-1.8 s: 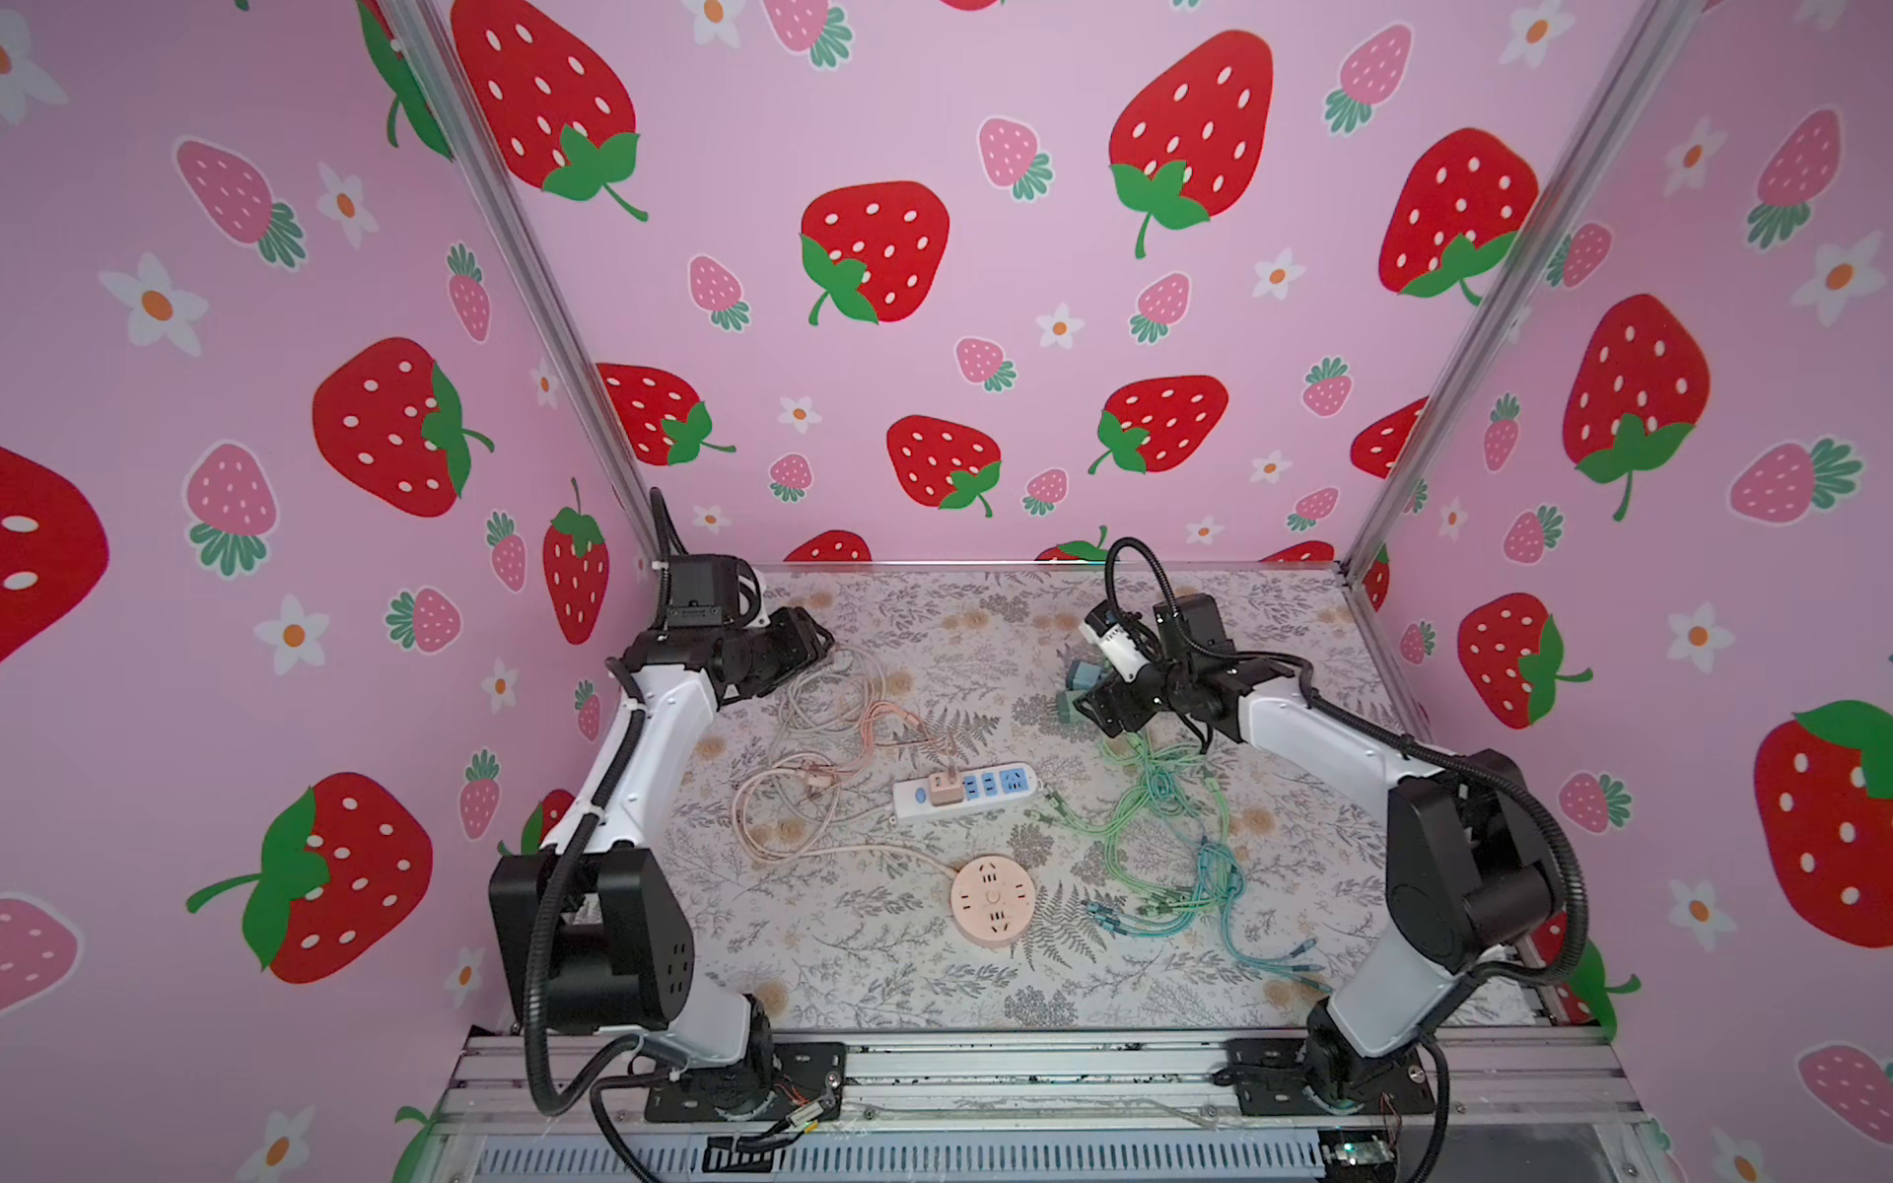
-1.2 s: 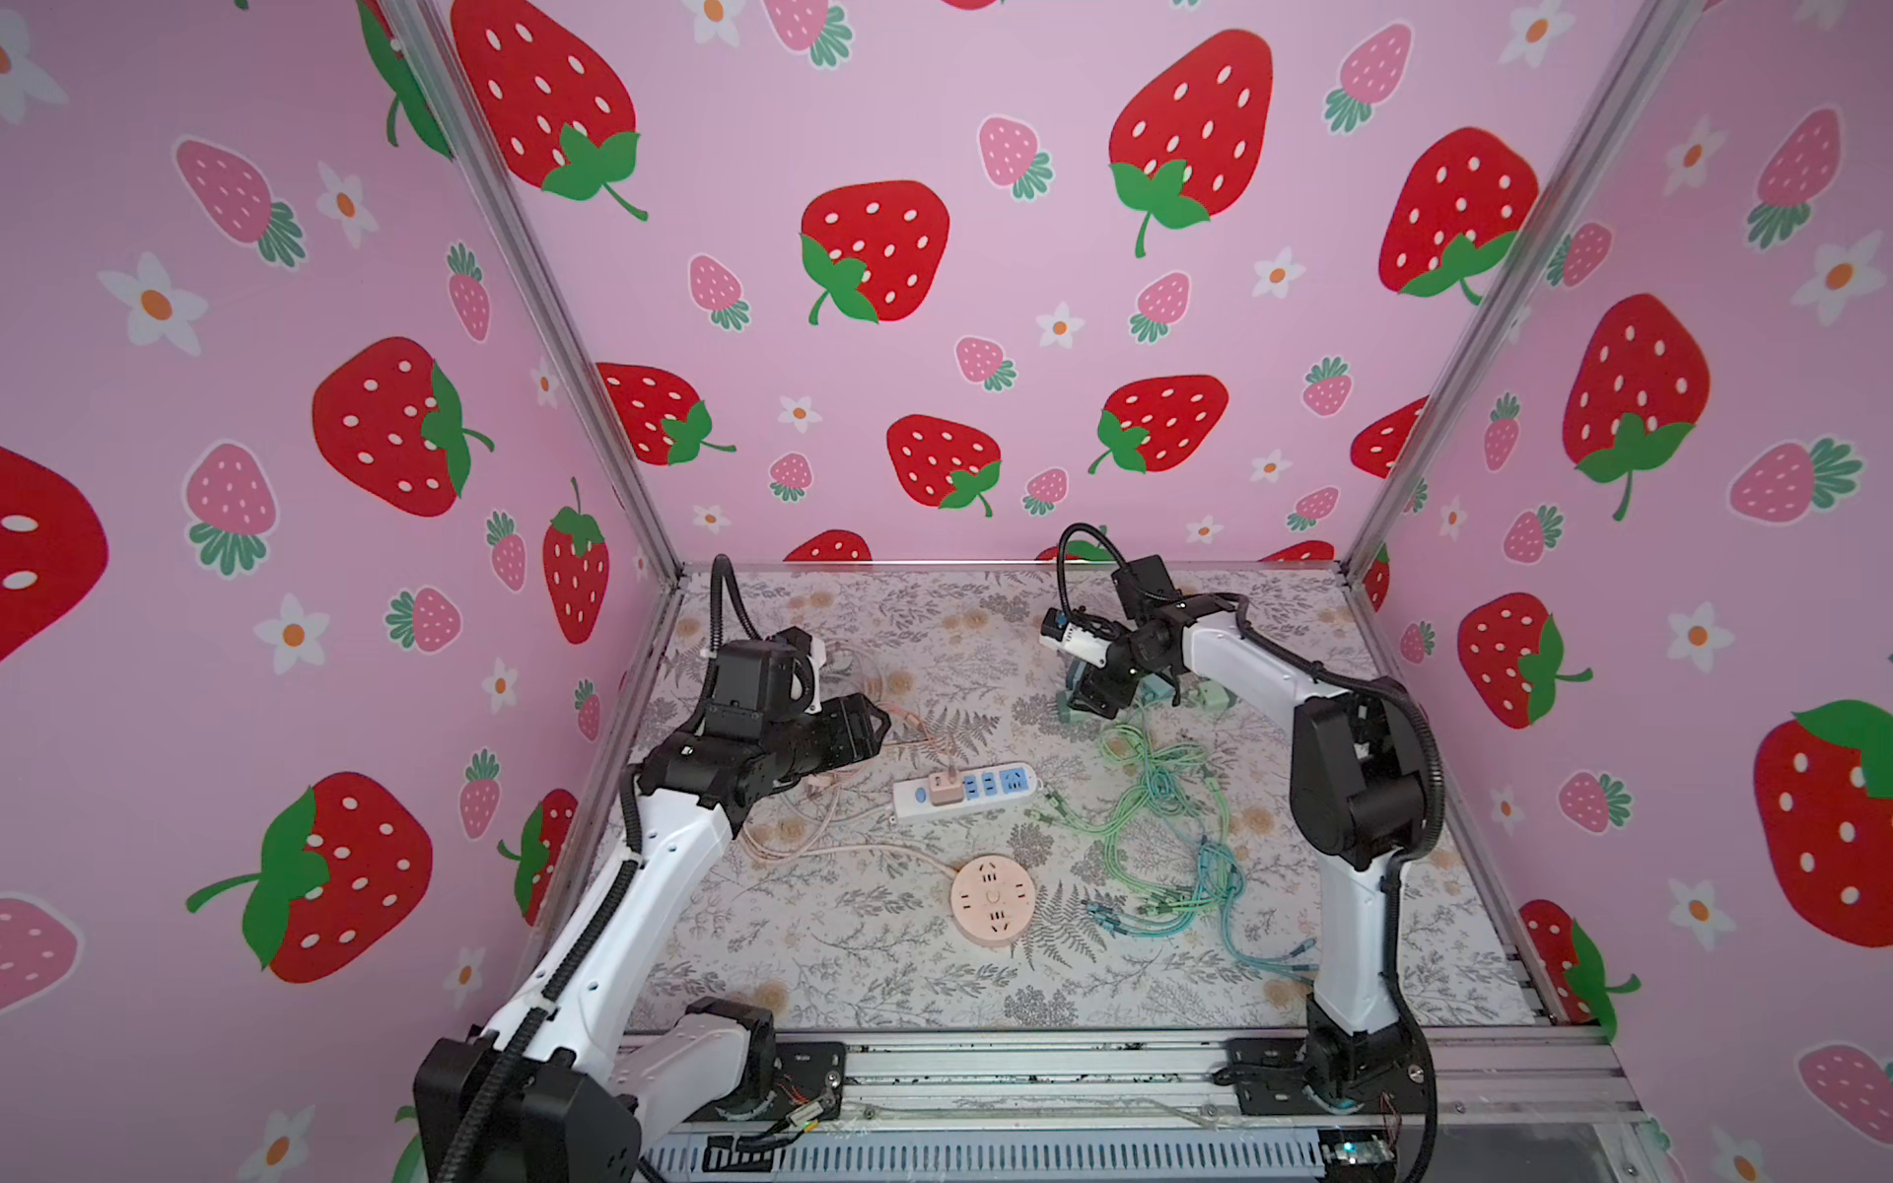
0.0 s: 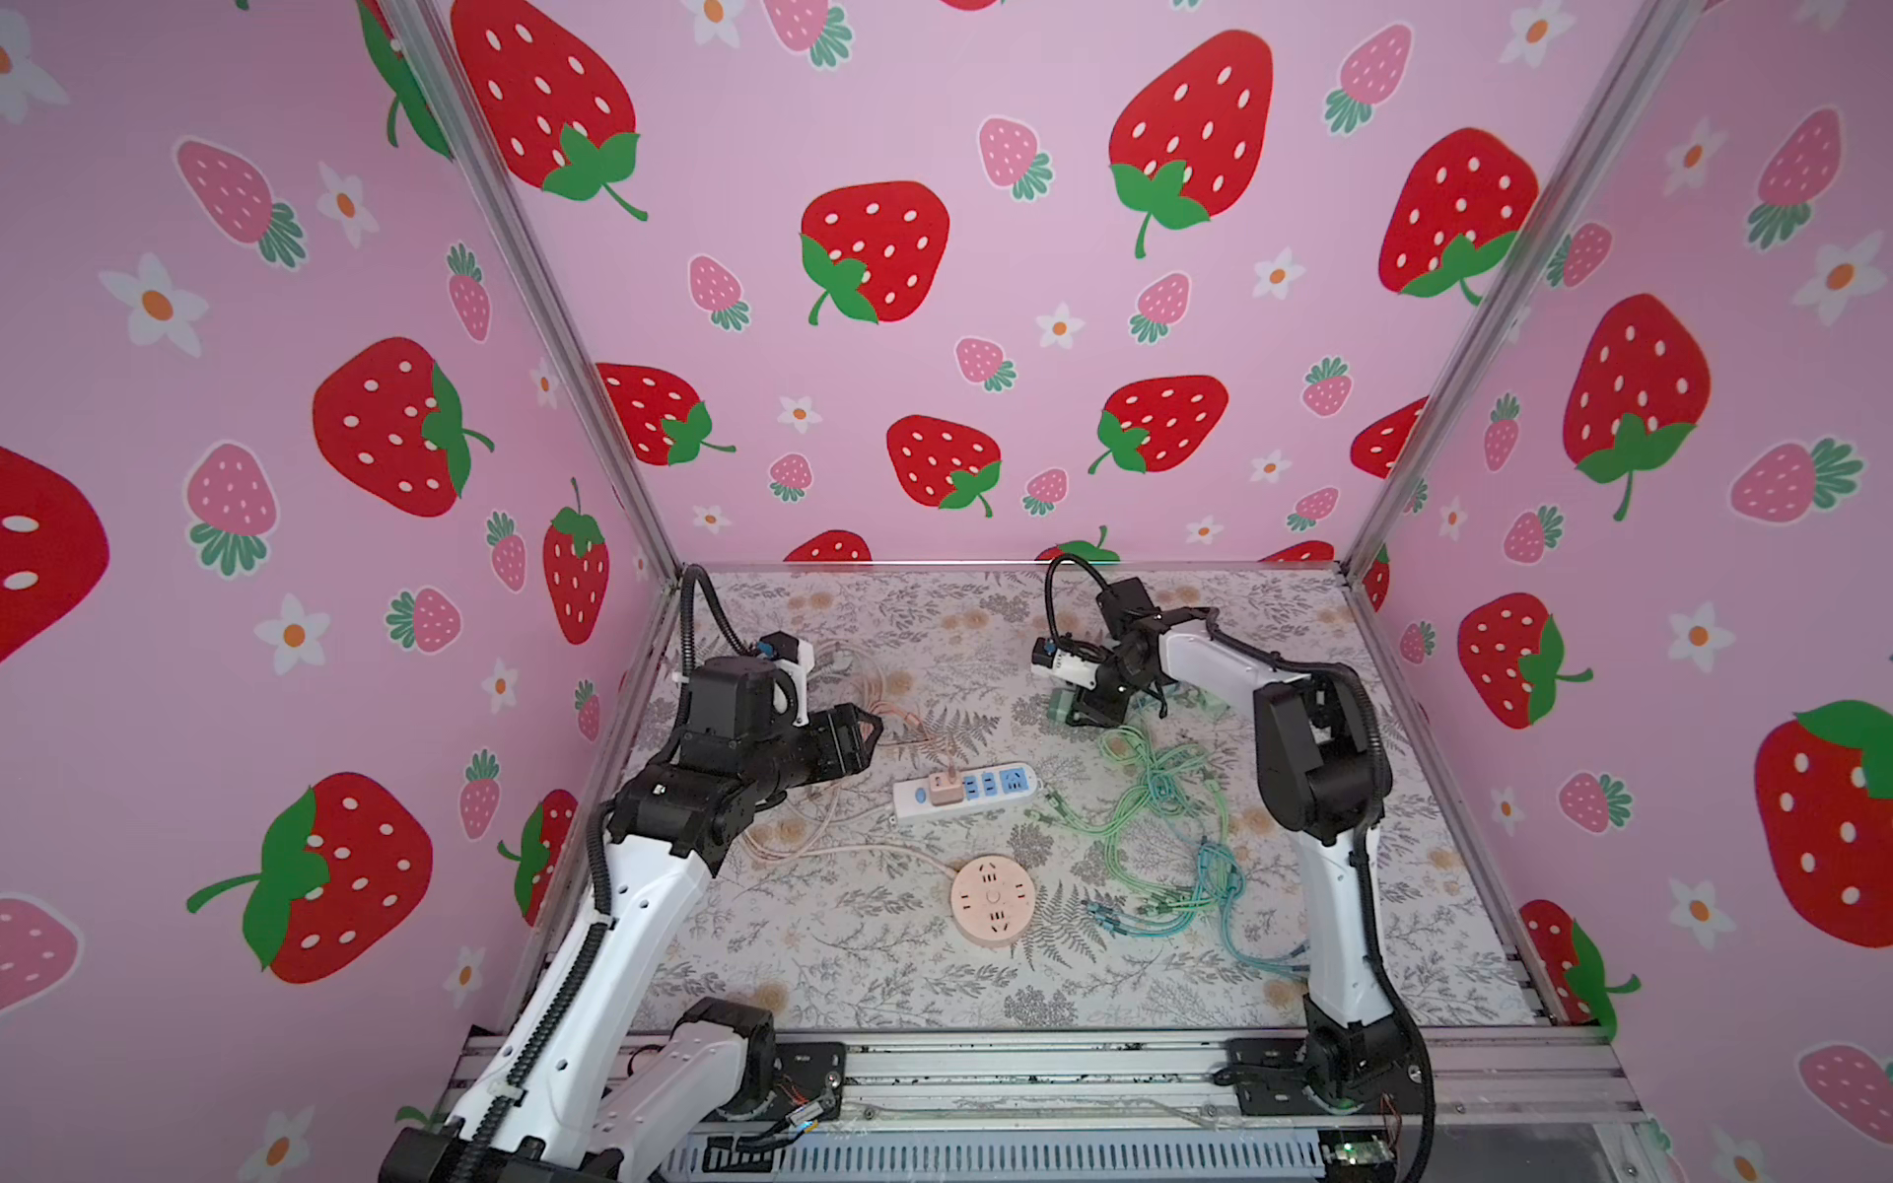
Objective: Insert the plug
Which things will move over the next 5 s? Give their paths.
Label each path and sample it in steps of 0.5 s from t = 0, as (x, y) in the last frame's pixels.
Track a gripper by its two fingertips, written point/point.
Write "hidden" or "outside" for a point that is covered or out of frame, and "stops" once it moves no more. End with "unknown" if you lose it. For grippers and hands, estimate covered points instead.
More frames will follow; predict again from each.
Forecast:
green plug: (1074, 707) (1068, 639) (1088, 612) (1101, 588) (1114, 568) (1137, 571) (1150, 574) (1187, 562) (1220, 555) (1240, 559) (1249, 562)
teal plug: hidden (1083, 677) (1083, 677) (1087, 712) (1092, 744) (1114, 756) (1112, 763) (1116, 761) (1103, 752) (1057, 727) (1024, 711)
robot's left gripper: (834, 733)/(880, 724) (845, 732)/(889, 724) (909, 695)/(941, 689) (968, 675)/(996, 673) (1047, 697)/(1078, 693) (1108, 701)/(1133, 712) (1141, 713)/(1160, 733) (1163, 716)/(1163, 716) (1133, 660)/(1134, 661) (1085, 682)/(1086, 684) (1078, 693)/(1100, 719)
robot's right gripper: (1069, 721)/(1078, 700) (1069, 657)/(1082, 636) (1086, 639)/(1100, 614) (1102, 621)/(1117, 592) (1112, 597)/(1130, 566) (1132, 600)/(1151, 569) (1143, 600)/(1162, 570) (1156, 604)/(1177, 575) (1211, 579)/(1240, 559) (1234, 581)/(1266, 561) (1236, 586)/(1267, 566)

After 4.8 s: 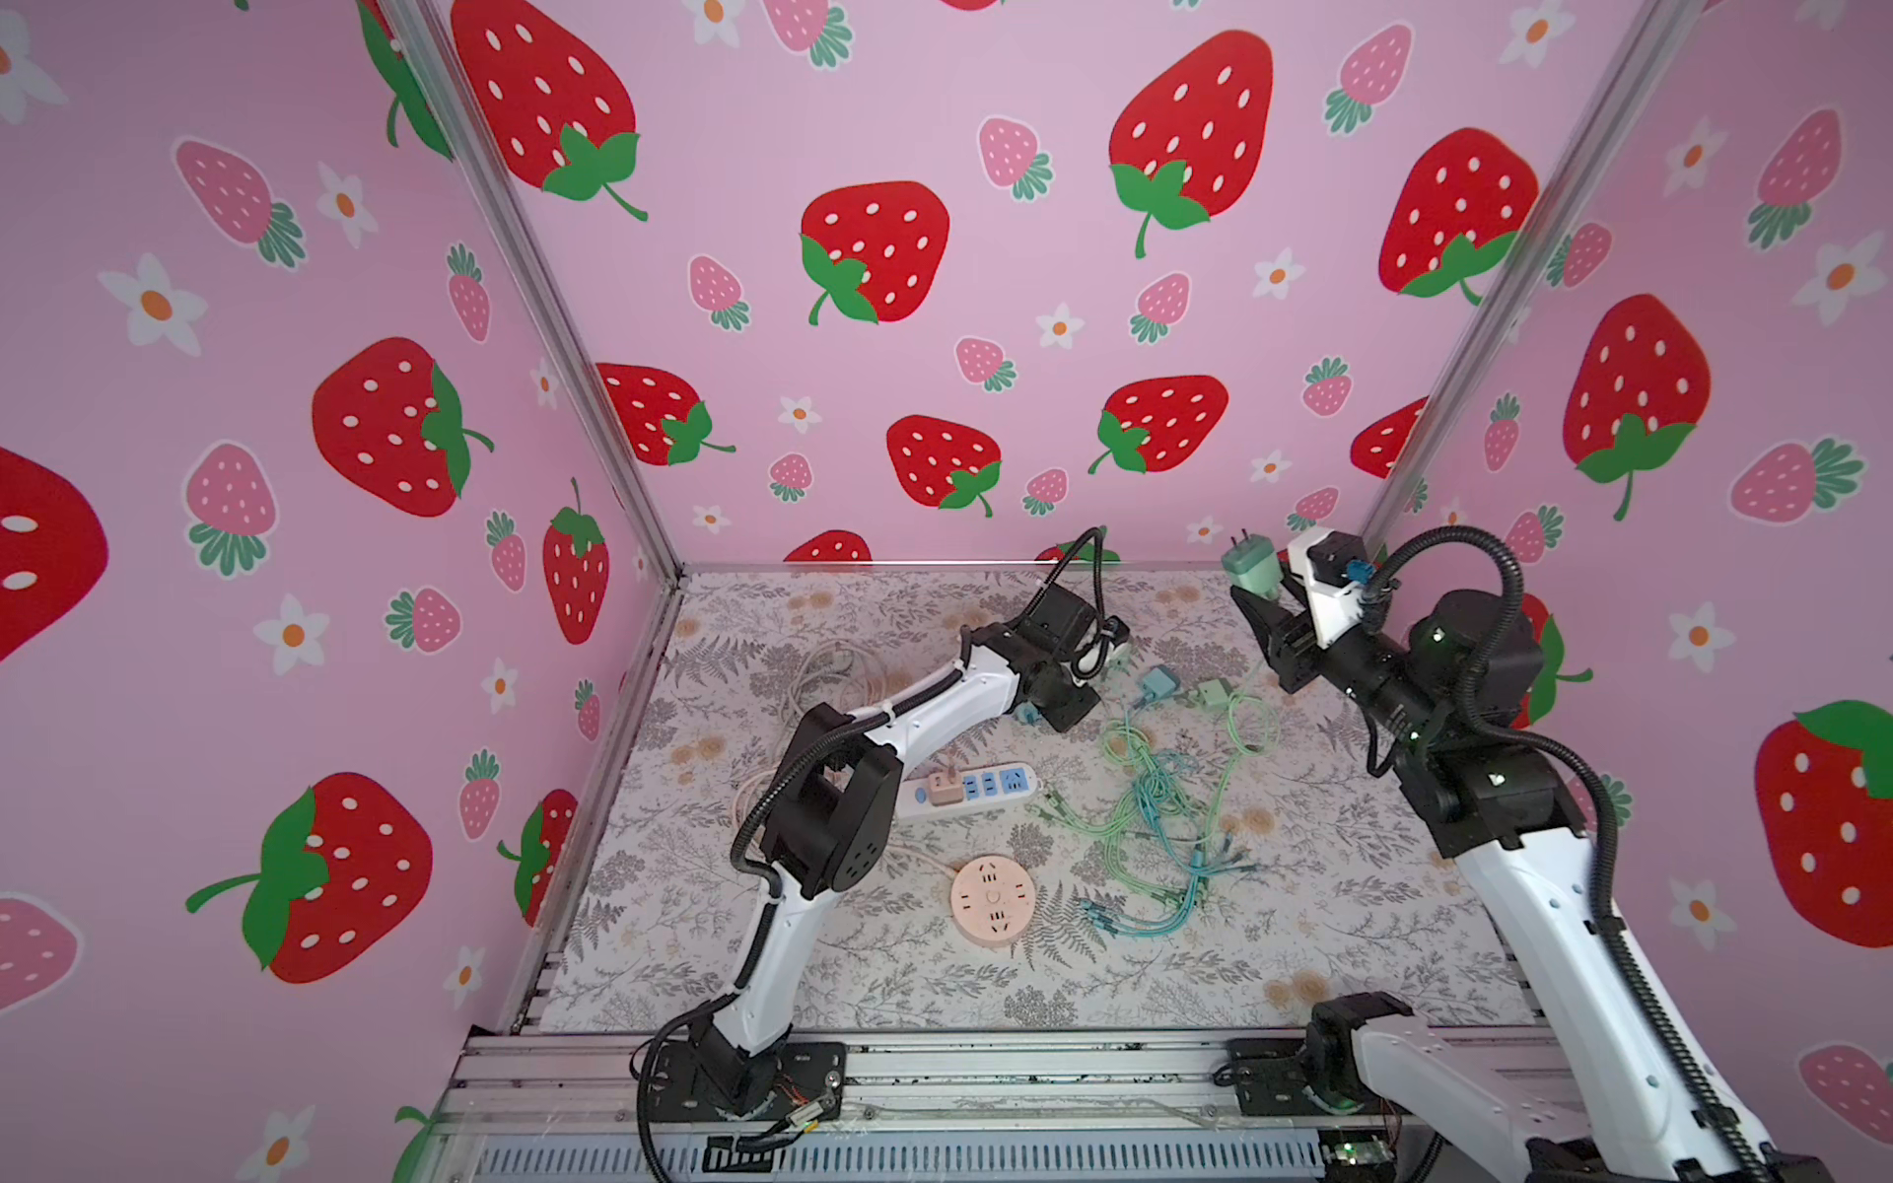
green plug: (1254, 562) (1239, 562) (1222, 577) (1186, 600) (1119, 636) (1090, 654) (1088, 651) (1084, 597) (1097, 589) (1113, 597) (1113, 576)
robot's left gripper: (1070, 687)/(1090, 712) (1079, 718)/(1101, 748) (1055, 787)/(1083, 815) (1041, 704)/(1077, 719) (1043, 636)/(1071, 643) (1055, 654)/(1073, 654) (1062, 657)/(1070, 656) (1058, 597)/(1066, 596) (1082, 592)/(1088, 592) (1091, 612)/(1095, 617) (1092, 610)/(1094, 617)
robot's right gripper: (1236, 588)/(1268, 568) (1225, 590)/(1255, 571) (1211, 602)/(1238, 583) (1173, 626)/(1196, 604) (1094, 670)/(1112, 641) (1073, 681)/(1089, 651) (1073, 676)/(1090, 646) (1124, 656)/(1157, 618) (1105, 651)/(1117, 631) (1115, 619)/(1113, 606) (1116, 609)/(1113, 604)

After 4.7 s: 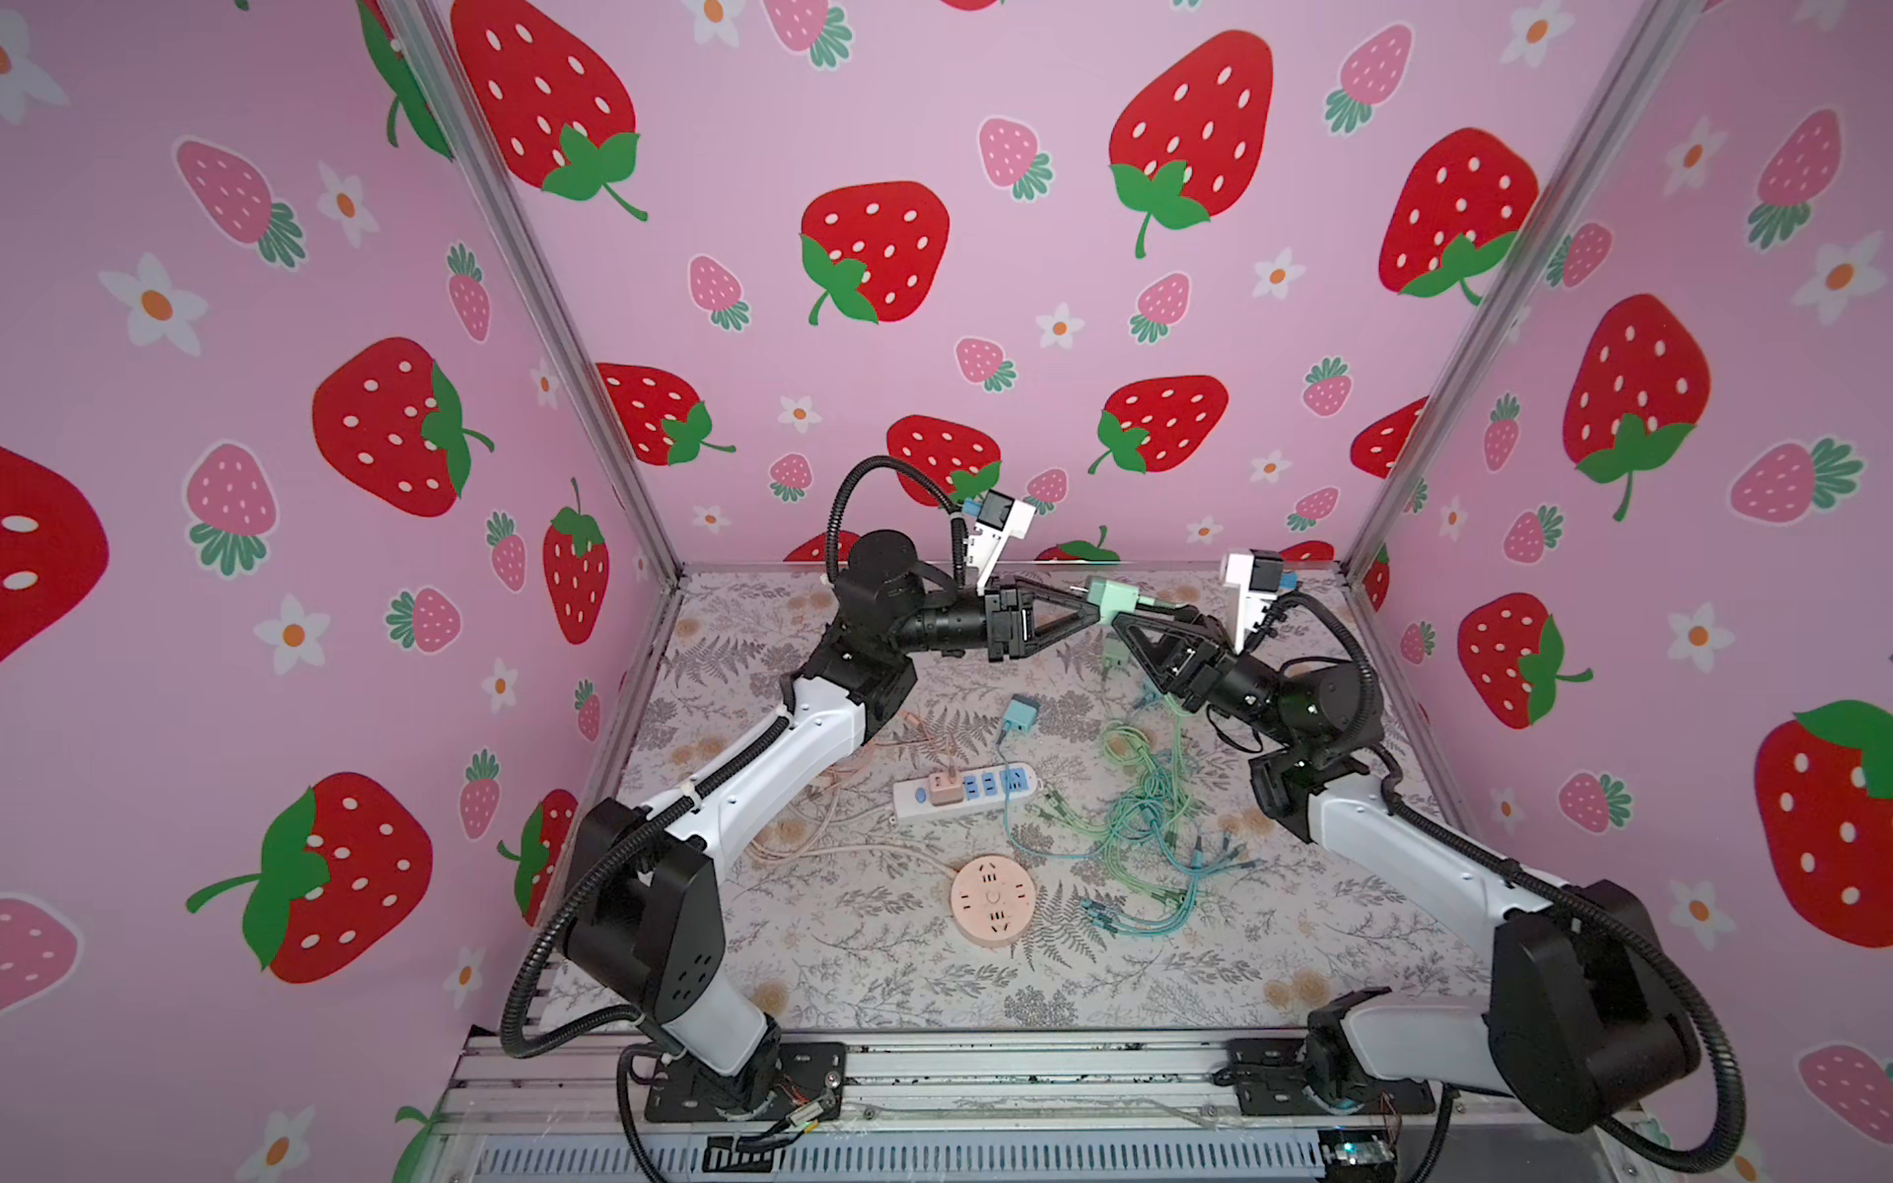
green plug: (1115, 597) (1111, 561) (1075, 526) (1018, 491) (961, 455) hidden hidden hidden hidden hidden hidden
robot's left gripper: (1092, 610)/(1095, 615) (1073, 604)/(1078, 614) (939, 629)/(965, 636) (884, 701)/(919, 698) (866, 740)/(902, 734) (868, 773)/(900, 763) (876, 783)/(905, 773) (885, 786)/(904, 778) (888, 785)/(905, 779) stops
robot's right gripper: (1120, 614)/(1117, 604) (1107, 596)/(1106, 590) (1133, 500)/(1142, 490) (1026, 489)/(1035, 484) (962, 463)/(970, 461) (944, 639)/(958, 637) (961, 678)/(977, 675) (982, 718)/(999, 715) (988, 756)/(1005, 752) stops

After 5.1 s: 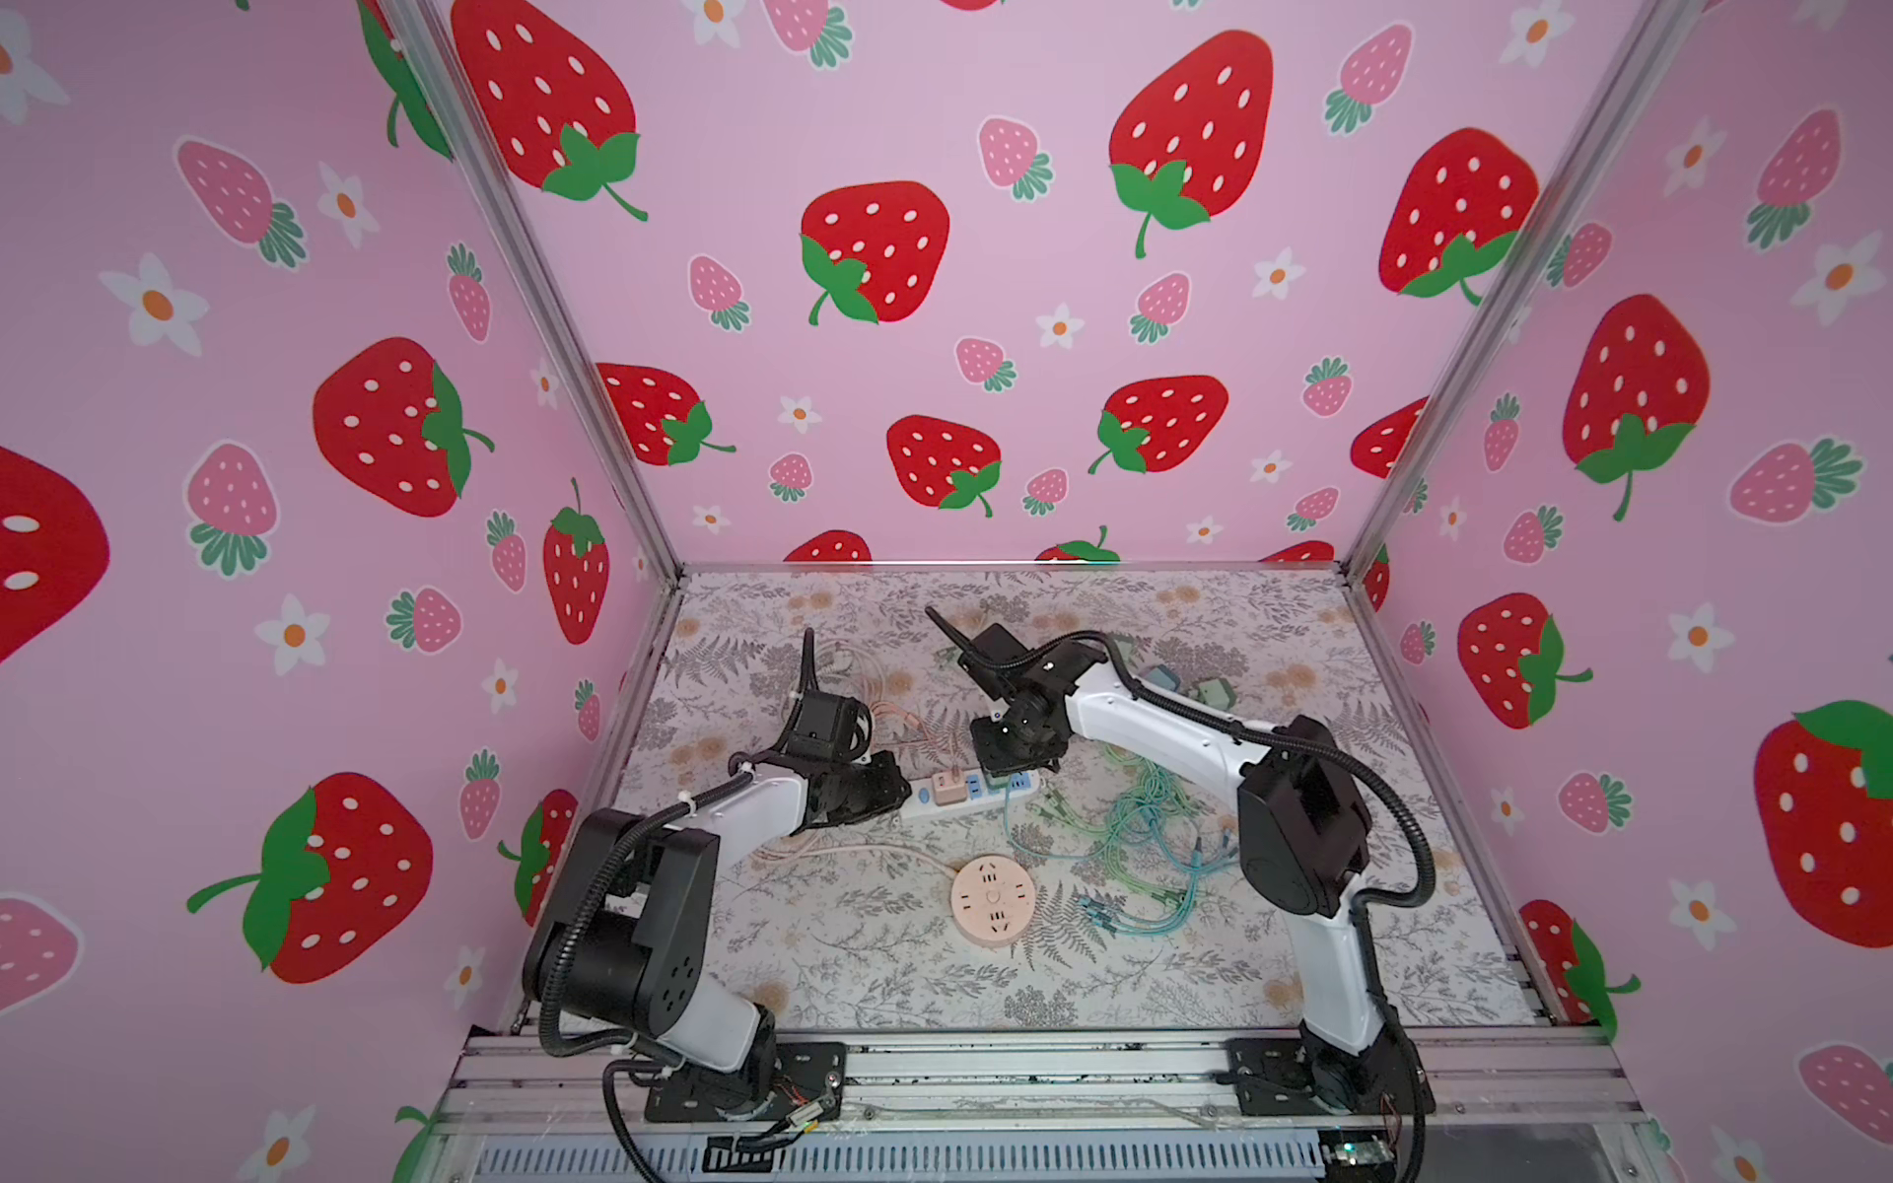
robot's left gripper: (898, 795)/(911, 791) (898, 795)/(911, 791) (904, 795)/(916, 791) (904, 795)/(916, 791) (900, 797)/(913, 792) (886, 765)/(903, 759) (872, 769)/(891, 762) (866, 765)/(886, 758) stops
robot's right gripper: (990, 766)/(1007, 763) (992, 765)/(1010, 762) (995, 769)/(1012, 765) (993, 771)/(1011, 766) (991, 772)/(1009, 767) (989, 784)/(1018, 775) (988, 783)/(1035, 768) (1062, 725)/(1087, 725) (1028, 689)/(1043, 689) (1020, 679)/(1043, 678) (1052, 704)/(1083, 708)

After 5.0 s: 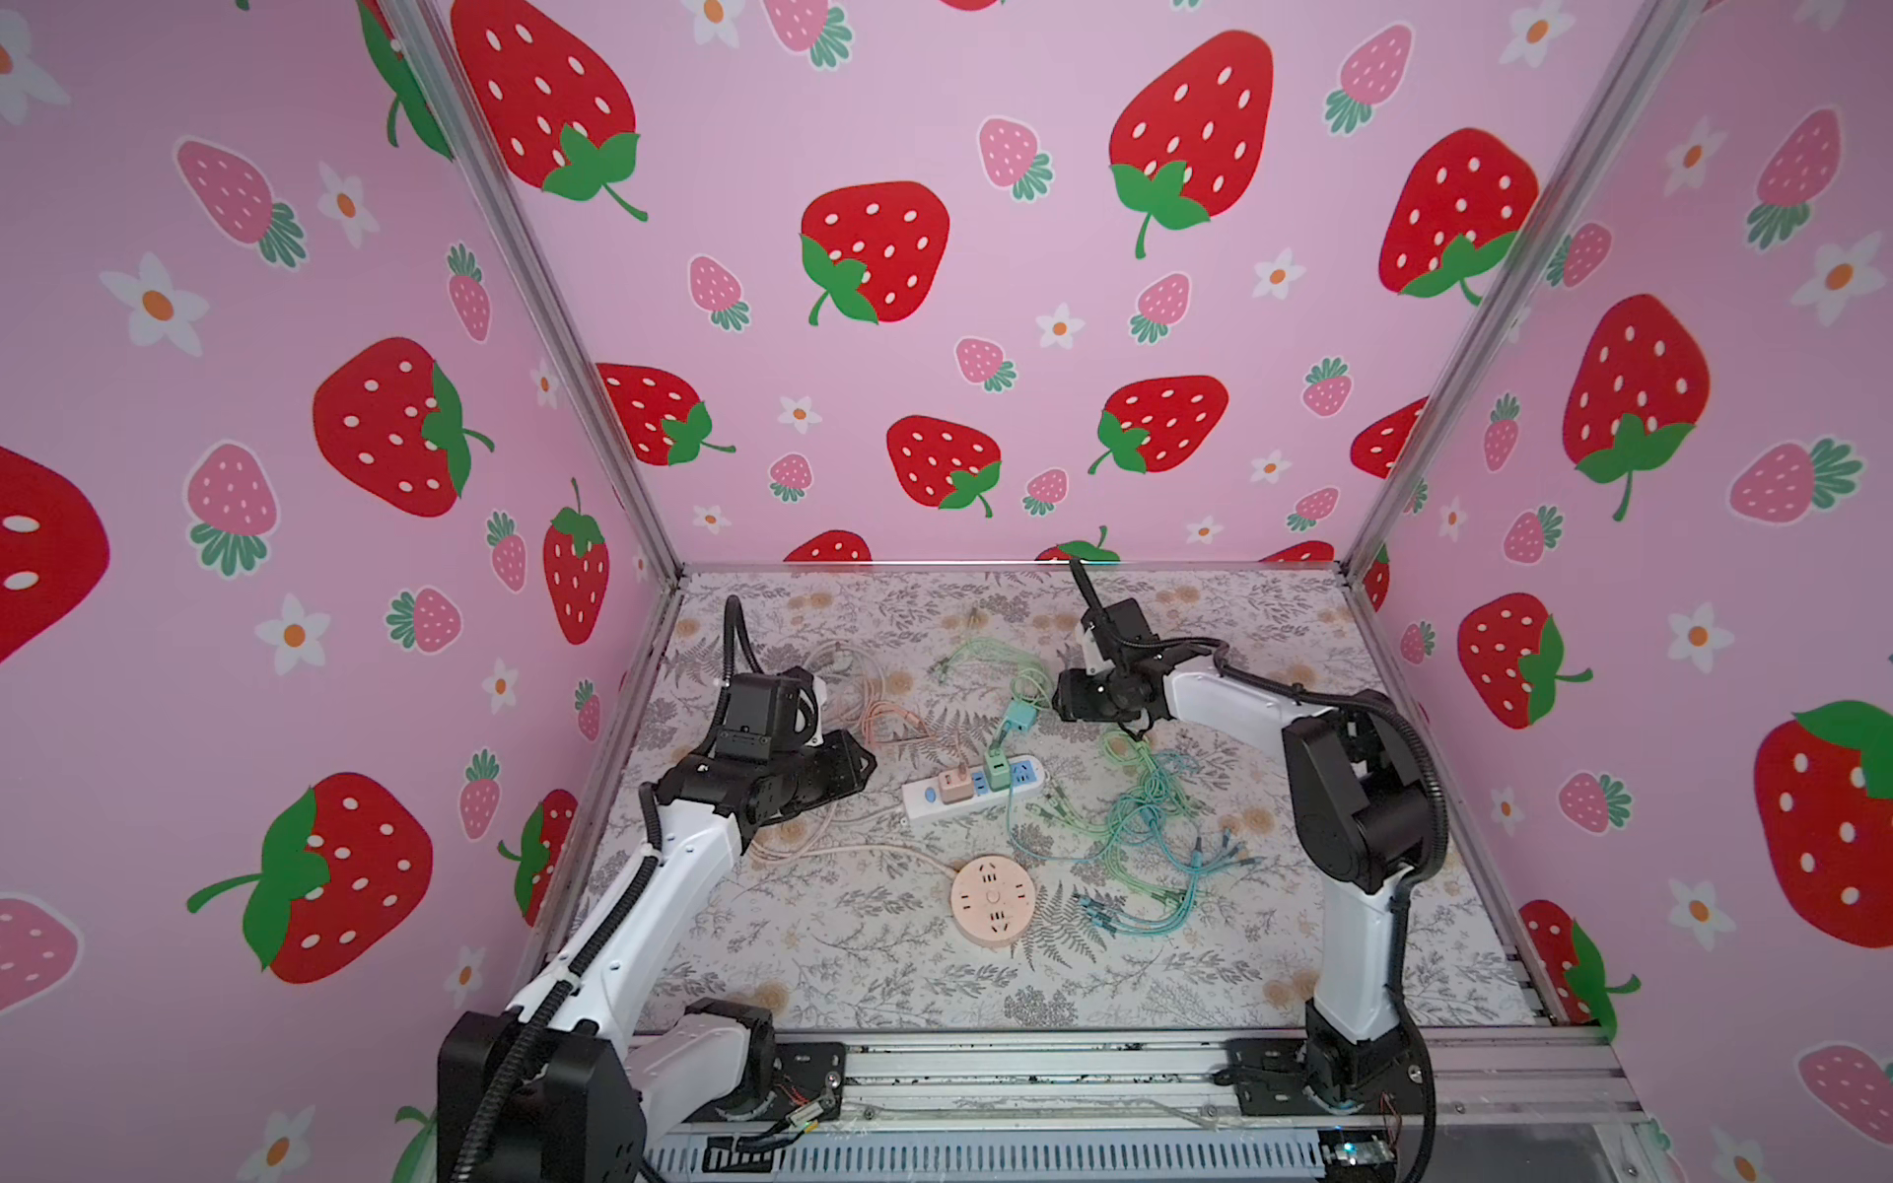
teal plug: (1017, 713) (1017, 713) (1017, 713) (1016, 713) (1047, 739) (1058, 752) (1064, 758) (1062, 763) hidden hidden (1062, 683)
robot's left gripper: (854, 768)/(874, 761) (853, 767)/(873, 761) (846, 764)/(866, 757) (845, 763)/(864, 756) (847, 763)/(866, 756) (848, 761)/(867, 754) (849, 760)/(867, 753) (851, 763)/(873, 755) (846, 763)/(876, 752) (845, 764)/(879, 752) (890, 714)/(919, 703)
robot's right gripper: (1052, 704)/(1084, 708) (1011, 710)/(1042, 716) (1002, 693)/(1035, 698) (1005, 705)/(1039, 704) (1031, 720)/(1072, 718) (1040, 730)/(1076, 725) (1047, 717)/(1089, 708) (1054, 744)/(1095, 750) (1049, 750)/(1084, 758) (1058, 749)/(1085, 751) (1061, 686)/(1086, 673)

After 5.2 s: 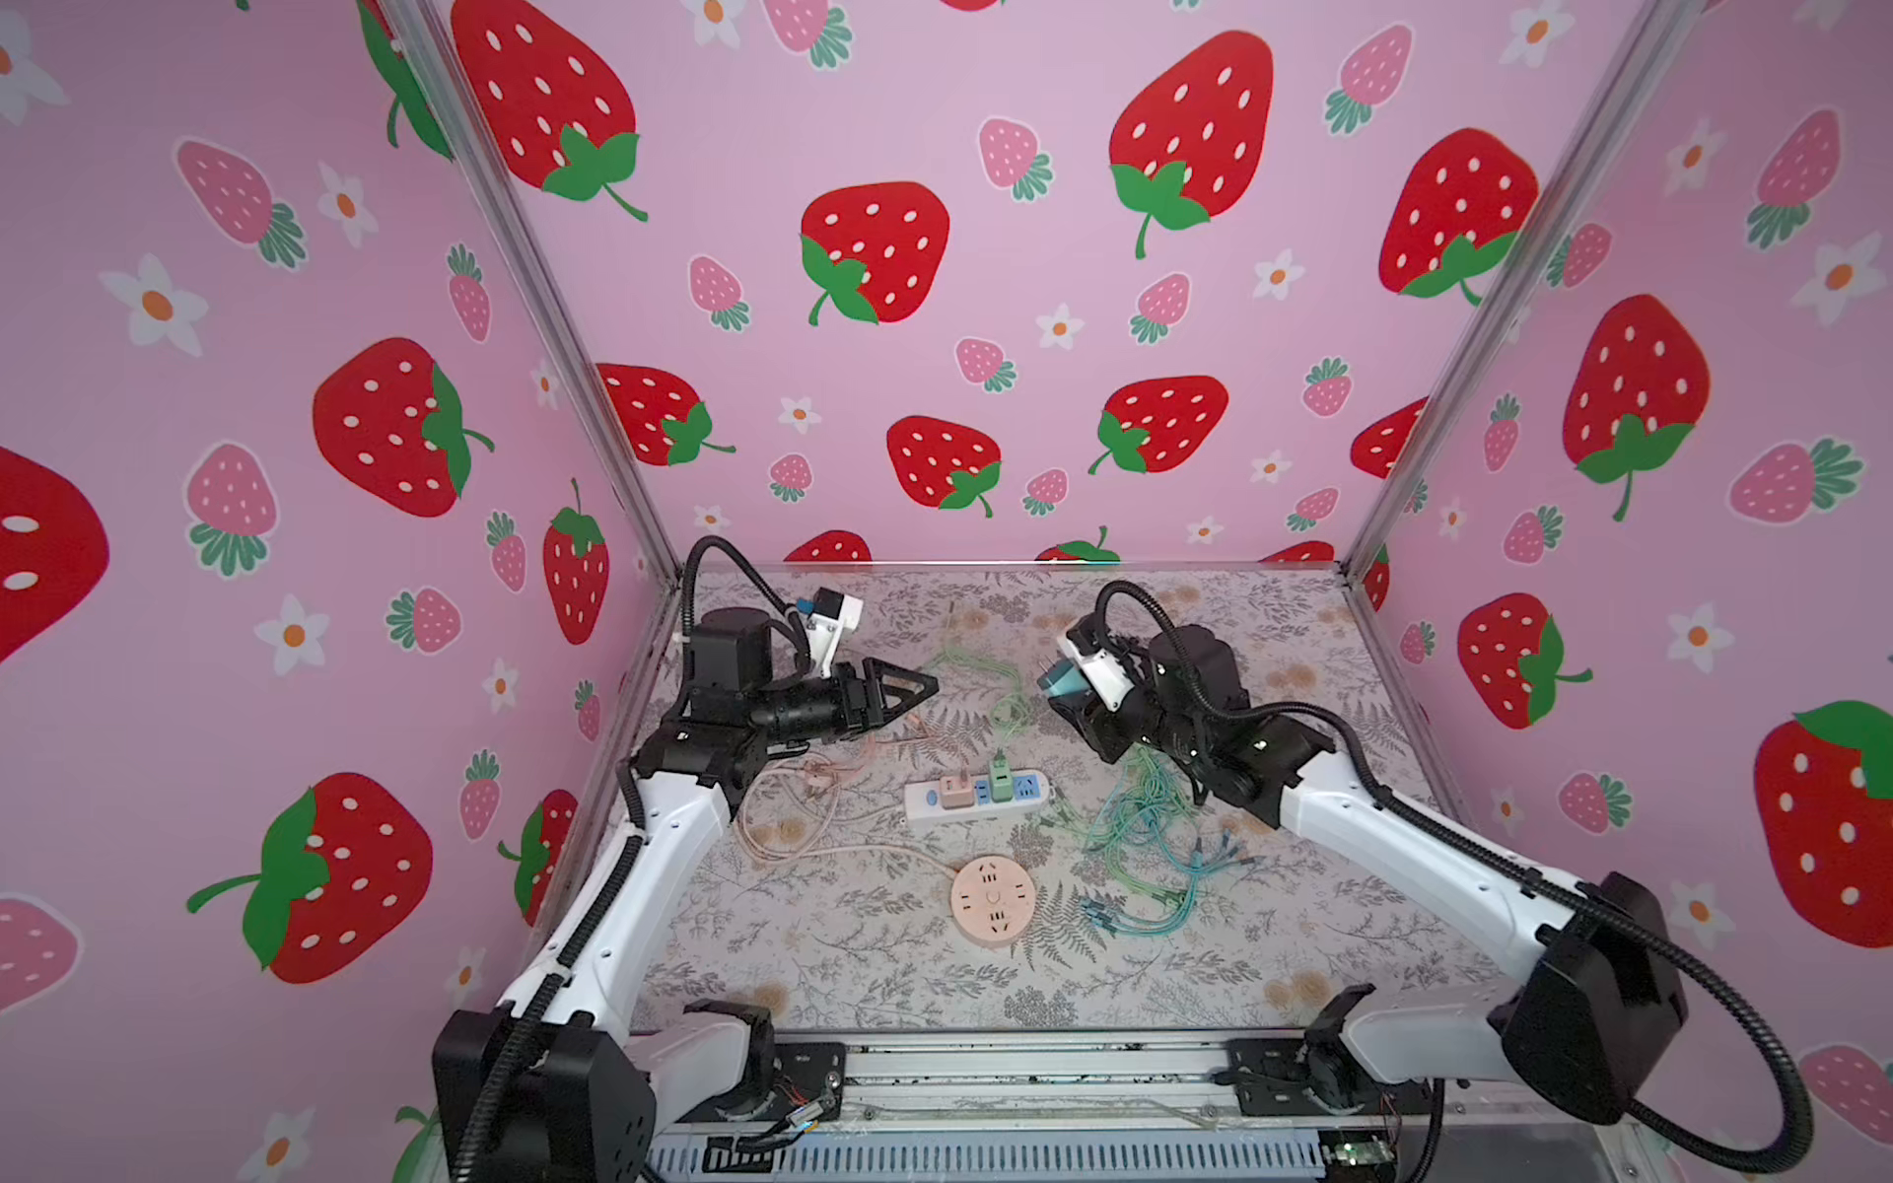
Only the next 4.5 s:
teal plug: (1062, 683) (1029, 718) (1023, 729) (1023, 725) (1023, 690) (1020, 670) (1019, 680) (1023, 685) (1026, 686) (1041, 642)
robot's left gripper: (915, 695)/(935, 685) (972, 711)/(989, 705) (1000, 730)/(1015, 728) (1005, 731)/(1014, 730) (1005, 685)/(1014, 686) (1001, 665)/(1008, 670) (1002, 685)/(1008, 691) (1010, 685)/(1015, 694) (1010, 689)/(1016, 699) (940, 702)/(961, 715)
robot's right gripper: (1050, 702)/(1072, 681) (1021, 744)/(1033, 712) (1011, 752)/(1021, 717) (1010, 755)/(1024, 713) (1066, 713)/(1091, 666) (1047, 736)/(1057, 704) (1038, 699)/(1040, 679) (1035, 693)/(1032, 678) (1027, 692)/(1025, 684) (1045, 647)/(1052, 640)

